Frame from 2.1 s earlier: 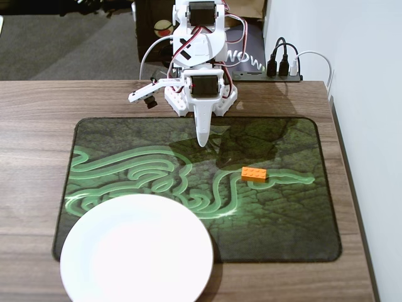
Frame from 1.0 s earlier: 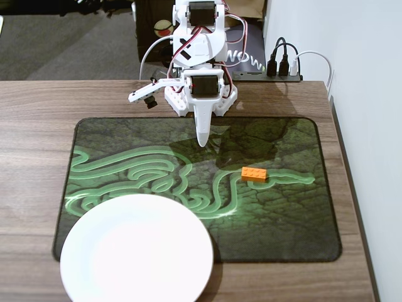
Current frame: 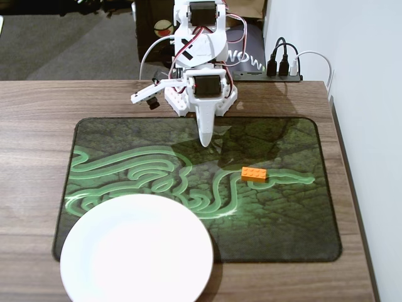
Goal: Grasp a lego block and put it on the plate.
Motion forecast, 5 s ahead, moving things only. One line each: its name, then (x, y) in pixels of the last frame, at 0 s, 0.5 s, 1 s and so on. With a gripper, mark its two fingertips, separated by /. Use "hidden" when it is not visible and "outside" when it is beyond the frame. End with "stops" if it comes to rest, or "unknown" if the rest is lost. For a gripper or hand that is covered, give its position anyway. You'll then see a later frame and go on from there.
gripper: (205, 146)/(205, 146) (216, 146)/(216, 146) (221, 148)/(221, 148) (221, 162)/(221, 162) (224, 154)/(224, 154) (237, 155)/(237, 156) (240, 162)/(240, 166) (244, 160)/(242, 194) (254, 165)/(254, 200) (255, 170)/(253, 204) (255, 172)/(252, 206)

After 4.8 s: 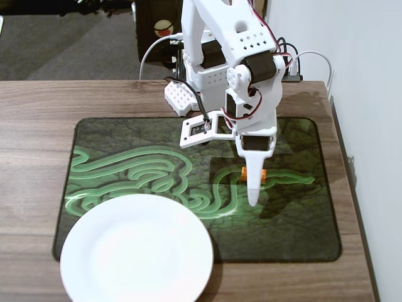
orange lego brick: (254, 174) (254, 175) (254, 175) (254, 176) (254, 176) (253, 176) (245, 177) (235, 181) (236, 182) (216, 179) (183, 180)
gripper: (255, 172)/(253, 206) (254, 174)/(251, 208) (251, 176)/(247, 210) (250, 177)/(246, 208) (249, 179)/(246, 198) (249, 178)/(248, 185) (248, 178)/(247, 184) (232, 183)/(233, 189) (234, 187)/(240, 190) (215, 185)/(223, 187) (177, 183)/(186, 185)

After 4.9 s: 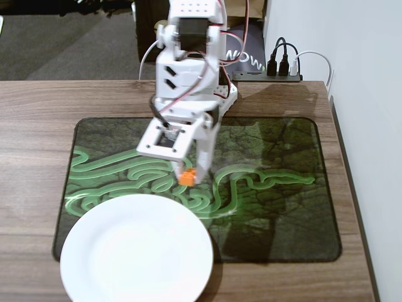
orange lego brick: (188, 177) (162, 193) (143, 211) (150, 243) (161, 279) stops
gripper: (184, 183)/(193, 184) (141, 191)/(150, 193) (135, 215)/(144, 218) (136, 218)/(154, 223) (139, 218)/(159, 224) (157, 197)/(158, 197) (195, 158)/(195, 158) (201, 141)/(201, 141) (197, 140)/(197, 140) (200, 146)/(200, 146) (199, 146)/(199, 146)

